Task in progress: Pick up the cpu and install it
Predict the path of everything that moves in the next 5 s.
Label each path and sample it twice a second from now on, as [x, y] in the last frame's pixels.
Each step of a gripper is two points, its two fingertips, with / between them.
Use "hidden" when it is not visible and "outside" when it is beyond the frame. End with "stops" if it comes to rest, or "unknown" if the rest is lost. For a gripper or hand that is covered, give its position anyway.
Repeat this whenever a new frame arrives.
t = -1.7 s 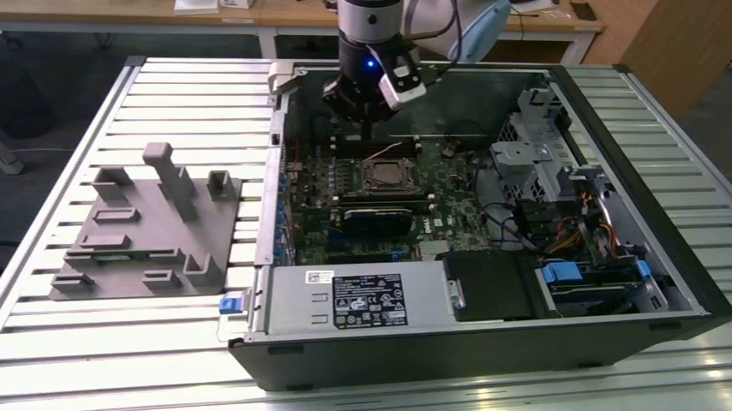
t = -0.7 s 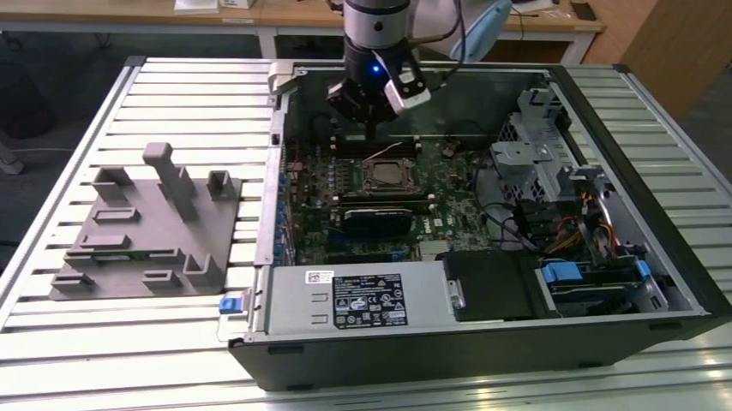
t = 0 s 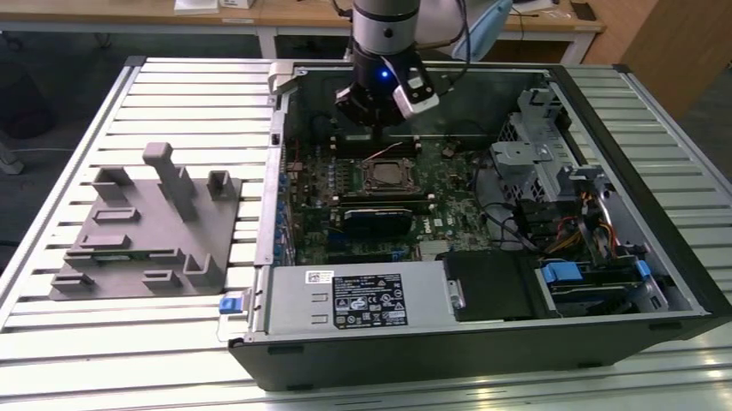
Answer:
gripper: [376, 145]/[375, 145] [376, 147]/[375, 147] [378, 148]/[377, 148] [380, 149]/[380, 149] [383, 150]/[382, 150] [385, 150]/[385, 150] [386, 151]/[386, 151] [389, 152]/[388, 152] [391, 155]/[390, 155] stops

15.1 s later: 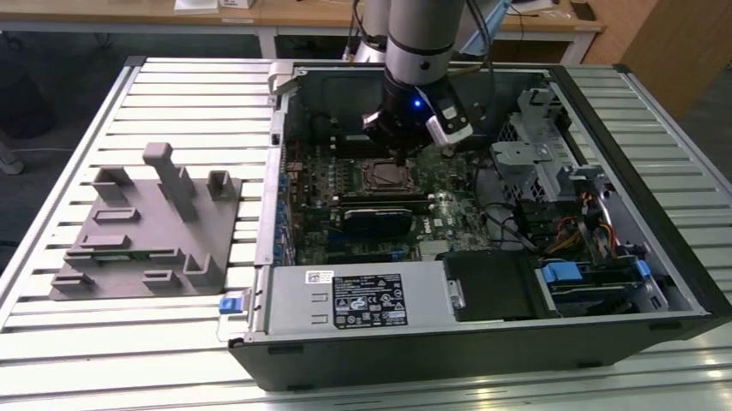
gripper: [399, 166]/[399, 166] [399, 165]/[398, 165] [398, 163]/[398, 163] [398, 166]/[398, 166] [400, 173]/[399, 173] [402, 178]/[402, 178] [403, 182]/[402, 182] [398, 185]/[397, 185] [392, 186]/[392, 186] stops

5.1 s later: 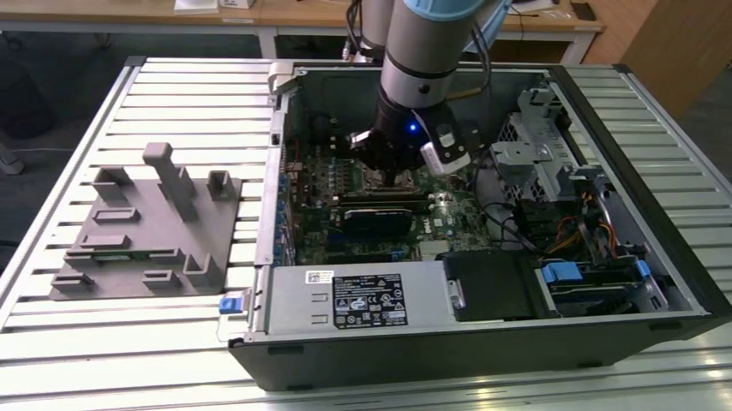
gripper: [387, 186]/[387, 186] [385, 188]/[385, 188] [382, 189]/[382, 189] [380, 191]/[380, 191] [380, 191]/[380, 191] [379, 190]/[379, 190] [378, 192]/[377, 192] [377, 193]/[377, 193] stops

